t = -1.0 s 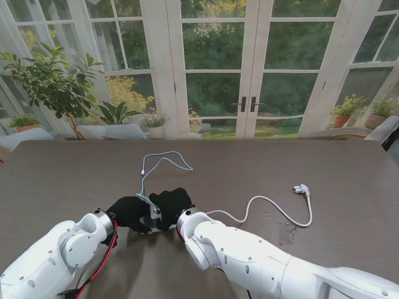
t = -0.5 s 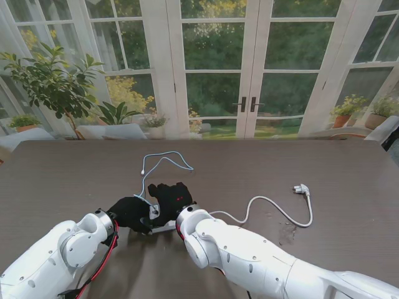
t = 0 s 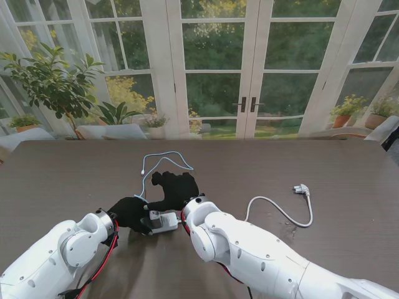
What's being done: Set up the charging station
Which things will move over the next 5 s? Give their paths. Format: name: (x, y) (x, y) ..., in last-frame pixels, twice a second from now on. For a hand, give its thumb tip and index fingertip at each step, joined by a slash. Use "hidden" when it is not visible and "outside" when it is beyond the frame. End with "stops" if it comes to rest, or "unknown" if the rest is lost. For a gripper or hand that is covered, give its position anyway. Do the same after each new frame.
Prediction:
right hand: (145, 207)/(154, 183) (164, 207)/(165, 189) (178, 211)/(173, 197) (180, 222)/(171, 210) (178, 227)/(170, 216) (177, 232)/(168, 221) (176, 233)/(167, 222) (175, 233)/(166, 222) (175, 233)/(166, 223) (175, 232)/(166, 223) (175, 231)/(172, 217)

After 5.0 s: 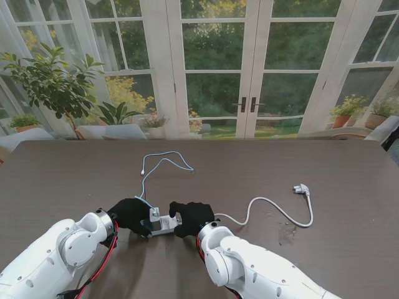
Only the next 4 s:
left hand: (150, 235)/(153, 216) (145, 236)/(150, 216) (141, 238)/(146, 218) (131, 238)/(138, 219) (116, 233)/(118, 216) (117, 211)/(115, 193) (132, 195)/(129, 176) (140, 192)/(136, 172) (144, 193)/(140, 173)
right hand: (175, 231)/(172, 217) (171, 222)/(173, 209) (174, 220)/(177, 205) (175, 217)/(181, 204) (179, 207)/(188, 198) (190, 192)/(200, 189) (204, 184)/(213, 179) (214, 184)/(222, 178) (223, 187)/(229, 181)

